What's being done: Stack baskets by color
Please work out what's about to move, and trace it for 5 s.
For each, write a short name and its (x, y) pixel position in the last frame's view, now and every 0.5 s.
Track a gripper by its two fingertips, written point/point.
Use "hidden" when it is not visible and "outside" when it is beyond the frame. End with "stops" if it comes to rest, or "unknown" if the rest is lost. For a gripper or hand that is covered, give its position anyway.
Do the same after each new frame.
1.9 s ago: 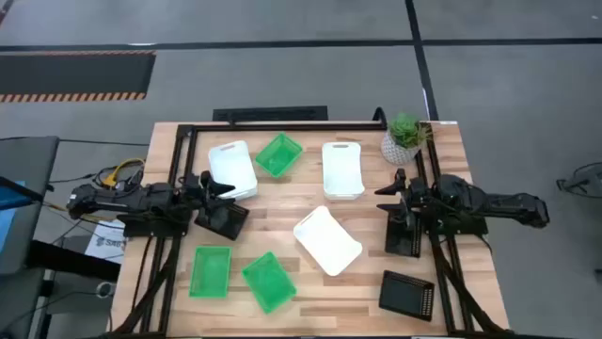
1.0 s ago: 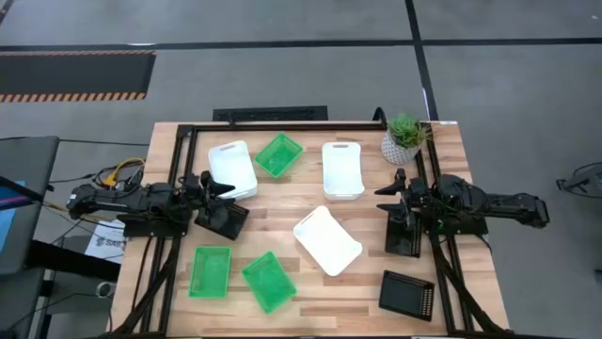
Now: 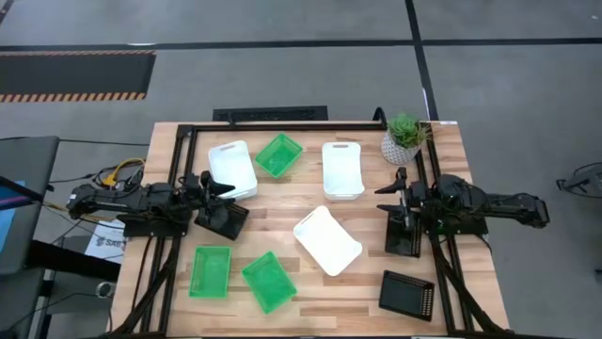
robot's left gripper: (235, 189)/(235, 200) (234, 186)/(235, 196) (233, 183)/(234, 193) (224, 173)/(223, 182) (222, 166)/(226, 173) (218, 168)/(223, 172) (212, 160)/(218, 163) (201, 146)/(208, 150) stops
robot's right gripper: (376, 207)/(374, 192) (377, 205)/(374, 192) (380, 198)/(376, 189) (387, 175)/(383, 169) (357, 186)/(363, 178) (329, 200)/(337, 191) (326, 177)/(337, 171) (320, 172)/(332, 166) (320, 170)/(331, 165) (320, 171)/(329, 167) (317, 177)/(324, 174)

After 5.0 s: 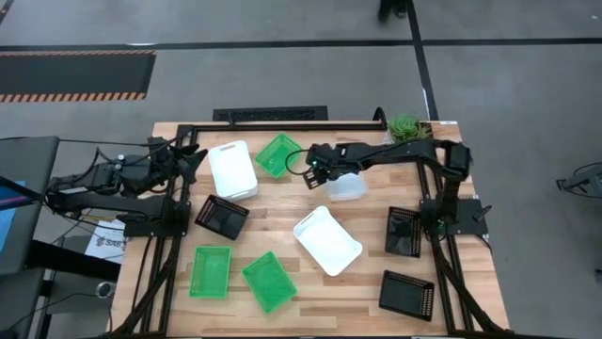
white plastic basket: (343, 170) (342, 169) (343, 157) (295, 144) (253, 150) (240, 154) (234, 160) (245, 166) (256, 169) (263, 169) (269, 170)
white plastic basket: (233, 171) (233, 171) (233, 171) (233, 171) (233, 171) (233, 172) (236, 173) (248, 178) (259, 176) (264, 174) (270, 173)
green plastic basket: (278, 155) (278, 155) (278, 155) (278, 155) (278, 155) (278, 155) (280, 155) (285, 154) (290, 151) (292, 149) (294, 146)
robot's left gripper: (200, 146)/(208, 151) (202, 147)/(209, 152) (201, 147)/(209, 151) (198, 142)/(207, 147) (187, 131)/(196, 136) stops
robot's right gripper: (317, 177)/(324, 174) (321, 179)/(322, 179) (322, 167)/(322, 167) (275, 154)/(275, 154) (238, 161)/(238, 161) (226, 165)/(226, 165) (221, 169)/(221, 169) (231, 174)/(231, 174) (244, 180)/(244, 180) (250, 182)/(250, 182) (259, 186)/(259, 185)

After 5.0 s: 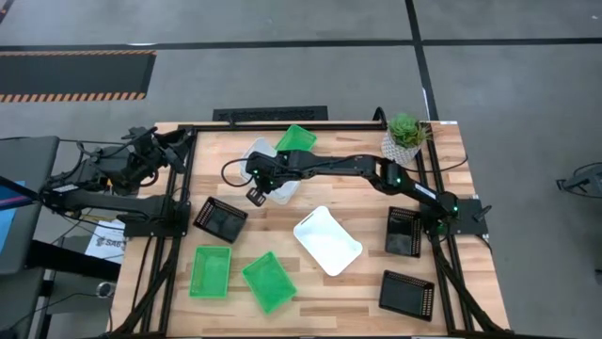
white plastic basket: (327, 241) (327, 241) (327, 241) (327, 241) (327, 241) (329, 239) (322, 232) (307, 199) (285, 163) (272, 148) (271, 153)
robot's left gripper: (186, 130)/(195, 136) (186, 130)/(195, 136) (187, 131)/(196, 136) (190, 133)/(198, 140) (191, 136)/(199, 142) (191, 138)/(199, 144) (194, 145)/(202, 152) stops
robot's right gripper: (259, 186)/(259, 185) (254, 188)/(260, 181) (293, 206)/(300, 194) (312, 263)/(322, 251) (316, 264)/(325, 253) (316, 257)/(322, 252) (310, 250)/(310, 250) (301, 222)/(301, 222) (279, 187)/(279, 187) (265, 167)/(265, 167) (268, 175)/(268, 175)

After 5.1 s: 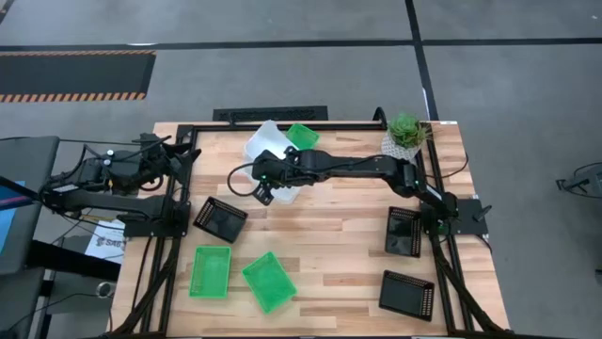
white plastic basket: (272, 155) (276, 162) (280, 168) (283, 173) (283, 175) (283, 175) (283, 175) (283, 175) (283, 175) (283, 175) (263, 175)
robot's right gripper: (267, 175)/(267, 175) (272, 183)/(272, 183) (277, 185)/(277, 184) (276, 187)/(278, 184) (274, 189)/(279, 182) (300, 186)/(307, 177) (318, 190)/(323, 183) (326, 190)/(331, 183) (359, 178)/(364, 174) (329, 185)/(333, 182) (297, 187)/(301, 184)

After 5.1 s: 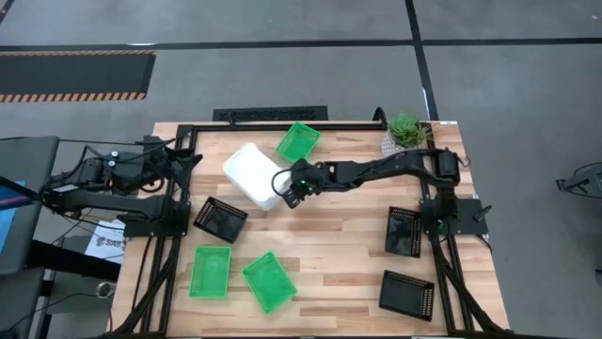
white plastic basket: (256, 178) (253, 177) (257, 174) (261, 171) (260, 169) (259, 167) (258, 166) stops
white plastic basket: (257, 181) (254, 180) (258, 177) (262, 174) (261, 172) (260, 170) (259, 169) stops
white plastic basket: (256, 175) (253, 174) (257, 171) (261, 168) (260, 166) (258, 164) stops
robot's left gripper: (195, 150)/(203, 156) (216, 186)/(221, 190) (233, 192)/(233, 192) (237, 176)/(237, 176) (240, 169)/(240, 169) (240, 172)/(240, 172) (231, 177)/(231, 177) (227, 170)/(227, 170) (225, 170)/(225, 170) (228, 170)/(228, 170) (229, 167)/(233, 170)
robot's right gripper: (289, 187)/(293, 183) (289, 183)/(294, 178) (301, 184)/(305, 179) (304, 183)/(308, 178) (298, 171)/(303, 168) (281, 188)/(285, 184) (285, 187)/(289, 183) (285, 174)/(290, 171) (277, 185)/(281, 181) (299, 159)/(304, 152) (298, 159)/(304, 148)

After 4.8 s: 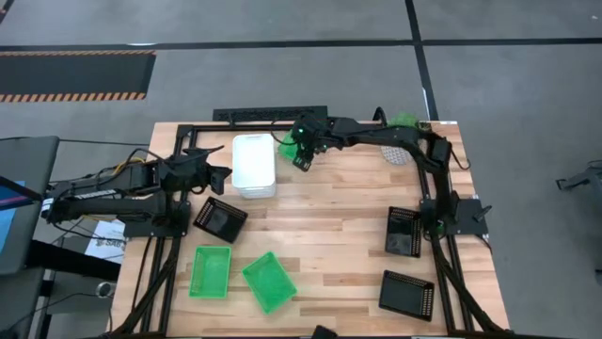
green plastic basket: (300, 142) (300, 142) (305, 152) (311, 162) (314, 170) (311, 170) (308, 170) stops
robot's right gripper: (298, 156)/(304, 146) (295, 160)/(300, 149) (298, 165)/(303, 156) (307, 185)/(310, 174) (324, 202)/(324, 190) (344, 177)/(351, 167) (334, 169)/(339, 163) (320, 155)/(324, 150) (319, 168)/(324, 162) (294, 232)/(303, 219) (289, 251)/(298, 239)

